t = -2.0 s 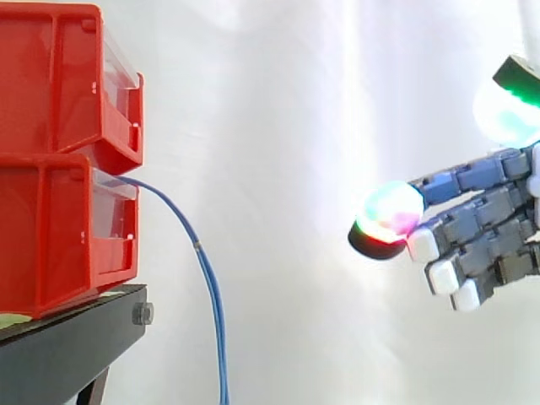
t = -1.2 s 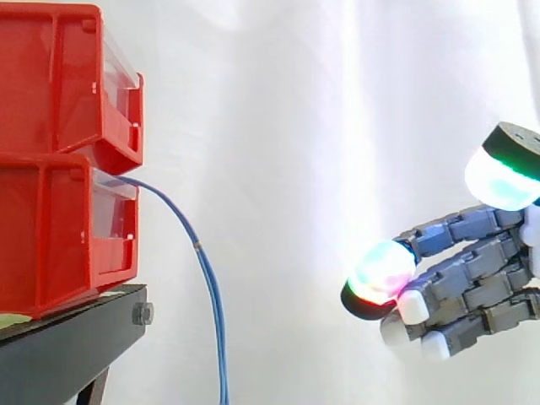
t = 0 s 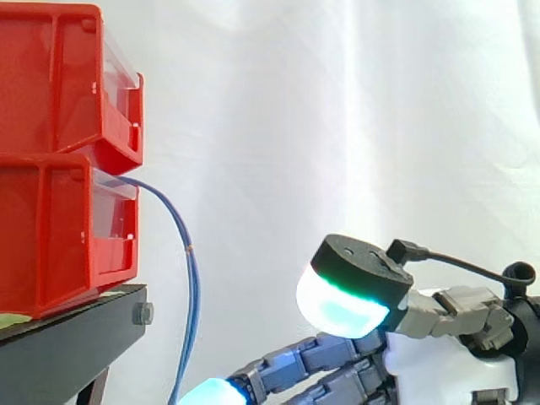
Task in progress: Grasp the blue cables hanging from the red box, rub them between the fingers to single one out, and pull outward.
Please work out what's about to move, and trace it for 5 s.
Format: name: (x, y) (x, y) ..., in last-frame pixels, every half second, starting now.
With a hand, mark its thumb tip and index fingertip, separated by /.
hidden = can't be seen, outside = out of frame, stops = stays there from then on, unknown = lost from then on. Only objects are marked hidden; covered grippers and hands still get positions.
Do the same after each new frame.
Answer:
single blue cable: (192, 268) (194, 268) (206, 267) (207, 267) (208, 267) (216, 268) (219, 268) (240, 259) (241, 262) (242, 256) (248, 253)
blue cable bundle with yellow tie: (194, 268) (195, 268) (208, 267) (208, 267) (210, 266) (217, 266) (219, 267) (240, 257) (242, 260) (241, 255) (248, 253)
five-fingered robot hand: (321, 305)/(202, 403) (312, 284)/(198, 384) (308, 276)/(204, 372) (306, 275)/(184, 374) (295, 267)/(177, 359) (270, 230)/(165, 313) (270, 236)/(174, 315) (285, 223)/(204, 285) (298, 226)/(220, 300) (278, 219)/(209, 267) (282, 211)/(215, 262)

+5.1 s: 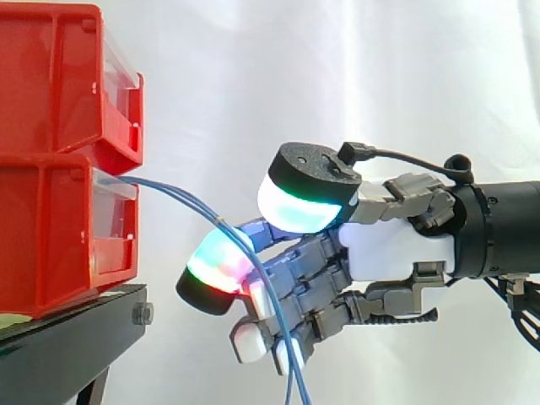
single blue cable: (249, 253) (267, 230) (268, 229) (281, 218) (301, 198) (315, 186) (317, 186) (320, 186) (332, 172) (361, 176) (375, 207)
blue cable bundle with yellow tie: (250, 253) (263, 236) (264, 236) (245, 244) (212, 257) (192, 264) (191, 265) (189, 265) (198, 264) stops
five-fingered robot hand: (283, 209)/(217, 262) (281, 229)/(241, 243) (281, 223)/(240, 240) (294, 209)/(253, 227) (317, 185)/(274, 207) (326, 169)/(287, 194) (318, 165)/(286, 193) (309, 160)/(286, 193) (323, 147)/(303, 181) (364, 157)/(344, 189) (432, 199)/(412, 233)

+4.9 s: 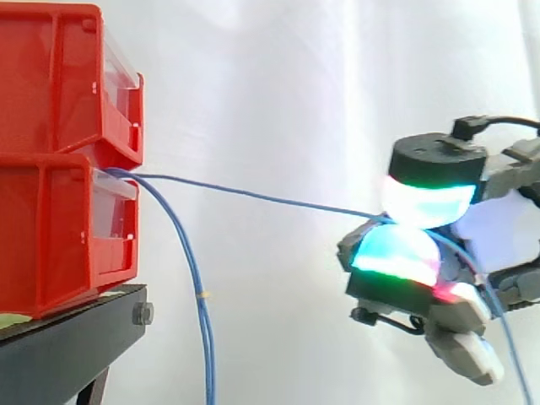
single blue cable: (380, 219) (354, 163) (389, 139) (407, 124) (405, 124) (408, 124) stops
five-fingered robot hand: (418, 210)/(399, 245) (488, 154)/(464, 184) (461, 132)/(435, 160) (445, 119)/(418, 146) stops

